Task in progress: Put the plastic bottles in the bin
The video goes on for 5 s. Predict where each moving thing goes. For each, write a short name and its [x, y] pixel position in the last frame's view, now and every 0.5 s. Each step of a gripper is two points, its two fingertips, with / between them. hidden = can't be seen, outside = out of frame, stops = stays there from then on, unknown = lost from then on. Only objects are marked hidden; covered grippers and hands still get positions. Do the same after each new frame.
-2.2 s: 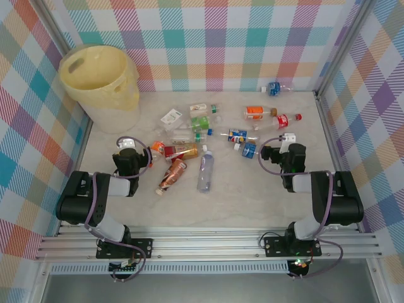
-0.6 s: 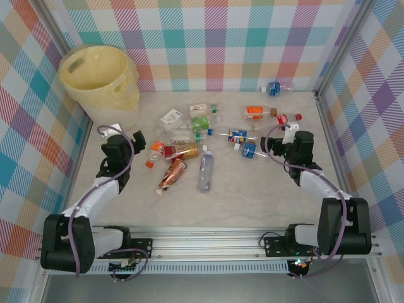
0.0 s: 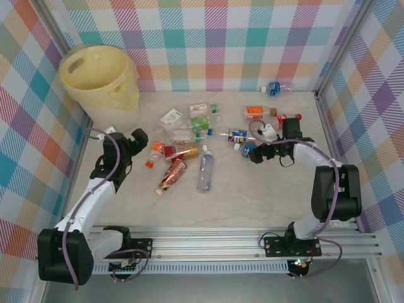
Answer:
small blue-label water bottle: [251, 151] [251, 152] [246, 152] [238, 148] [229, 143] [220, 138] [219, 135] [208, 133] [177, 118] hidden hidden
robot's left gripper: [123, 146]/[140, 133] [124, 148]/[140, 134] [128, 148]/[144, 134] [161, 143]/[177, 132] [201, 128]/[214, 124] [216, 131]/[229, 128] [220, 131]/[229, 129] [209, 125]/[218, 121] [170, 106]/[183, 101] [109, 74]/[124, 66] [87, 50]/[101, 42]
robot's right gripper: [250, 154]/[265, 144] [253, 165]/[265, 154] [253, 165]/[260, 157] [240, 144]/[248, 139] [227, 144]/[233, 143] [219, 149]/[224, 148] [217, 148]/[222, 147] [220, 148]/[231, 138] [239, 139]/[259, 133] [241, 137]/[262, 133] [242, 136]/[263, 132]

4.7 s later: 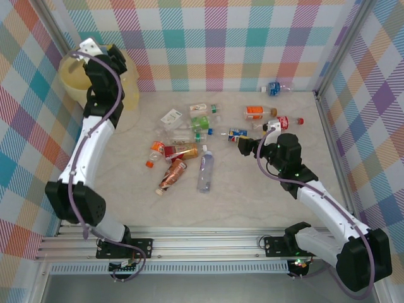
yellow-lined bin: [102, 86] [102, 86] [105, 88] [112, 92] stops
robot's left gripper: [93, 57]/[108, 48] [88, 55]/[100, 47] [101, 72]/[112, 64] [111, 76]/[121, 65] [122, 77]/[135, 63] [120, 74]/[136, 61] [140, 70]/[165, 64] [167, 131]/[191, 135] [162, 170]/[183, 175] [169, 172]/[186, 177] [174, 173]/[185, 176]
robot's right gripper: [241, 137]/[262, 132] [242, 136]/[263, 132] [241, 138]/[262, 134] [240, 138]/[261, 135] [240, 138]/[260, 135] [240, 139]/[260, 137] [242, 139]/[262, 141] [244, 136]/[264, 139] stops

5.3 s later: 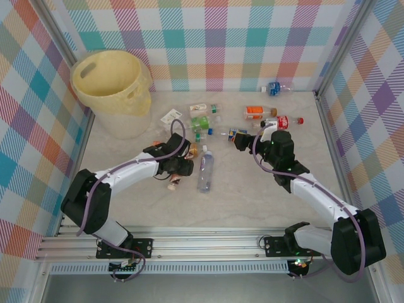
brown coffee bottle: [180, 169] [189, 148] [184, 113] [165, 81] hidden hidden hidden hidden hidden hidden hidden
robot's left gripper: [177, 166]/[188, 168] [184, 145]/[196, 146] [180, 107]/[193, 107] [157, 78]/[170, 74] [116, 56]/[128, 50] [98, 59]/[110, 53] [110, 75]/[121, 69] [119, 78]/[133, 72] [117, 77]/[133, 71] [107, 68]/[129, 58] [126, 81]/[148, 71]
robot's right gripper: [237, 133]/[257, 132] [230, 137]/[247, 130] [221, 145]/[235, 132] [218, 146]/[232, 132] [218, 146]/[233, 132] [219, 146]/[234, 132] [220, 147]/[235, 134] [219, 148]/[234, 136] [219, 148]/[234, 136] [222, 144]/[239, 134] [225, 139]/[244, 133]

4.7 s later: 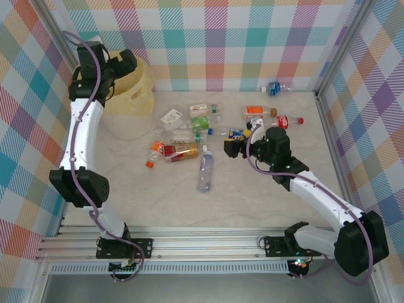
red and gold tea bottle: [184, 152] [184, 152] [184, 152] [184, 152] [184, 153] [184, 153] [184, 153] [184, 153] [184, 144] [170, 118] [156, 92]
robot's left gripper: [107, 68]/[129, 57] [144, 92]/[166, 86] [177, 123]/[195, 135] [179, 143]/[192, 157] [176, 144]/[189, 158] [171, 143]/[186, 157] [175, 145]/[187, 160] [178, 149]/[185, 157] [177, 140]/[186, 148] [172, 122]/[184, 125] [159, 97]/[172, 97]
robot's right gripper: [225, 140]/[243, 133] [226, 138]/[245, 133] [230, 135]/[250, 133] [232, 136]/[253, 134] [233, 136]/[253, 134] [232, 137]/[253, 135] [232, 137]/[253, 135] [232, 138]/[252, 136] [230, 139]/[251, 136] [221, 145]/[239, 139] [220, 143]/[236, 136]

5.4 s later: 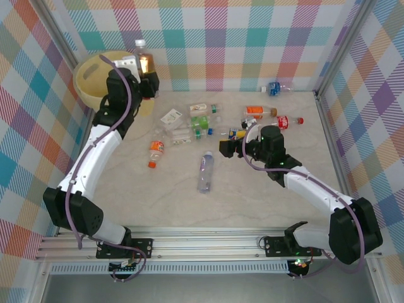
red and gold tea bottle: [145, 71] [121, 61] [104, 65] [93, 73] hidden hidden hidden hidden hidden hidden hidden
robot's left gripper: [138, 76]/[152, 74] [112, 67]/[125, 62] [99, 79]/[111, 73] [89, 86]/[100, 79] [85, 88]/[102, 77] [89, 87]/[110, 74] [103, 80]/[124, 66] [144, 96]/[162, 83] [159, 130]/[178, 121] [148, 144]/[170, 142] [145, 148]/[166, 149]
robot's right gripper: [219, 141]/[236, 134] [219, 141]/[236, 134] [220, 142]/[236, 136] [219, 143]/[236, 137] [219, 143]/[236, 138] [219, 143]/[236, 137] [224, 137]/[242, 136] [234, 143]/[251, 153] [231, 152]/[247, 164] [230, 152]/[246, 164] [234, 151]/[250, 164]

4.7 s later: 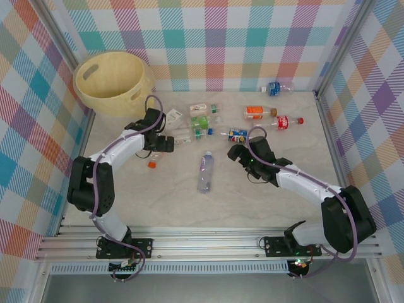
small orange-capped bottle: [157, 149] [157, 149] [157, 149] [158, 148] [159, 147] [163, 140] [167, 133] [174, 113] [157, 85] [136, 68] [123, 69]
robot's left gripper: [146, 145]/[167, 146] [147, 149]/[166, 150] [149, 149]/[166, 152] [153, 149]/[165, 151] [156, 148]/[167, 150] [158, 144]/[169, 145] [168, 131]/[177, 131] [177, 108]/[185, 107] [154, 81]/[164, 79] [126, 62]/[137, 58] [104, 66]/[114, 62]
robot's right gripper: [232, 153]/[248, 166] [236, 151]/[252, 164] [237, 151]/[252, 165] [237, 151]/[252, 164] [236, 149]/[253, 160] [235, 142]/[255, 146] [230, 140]/[250, 140] [228, 141]/[247, 139] stops

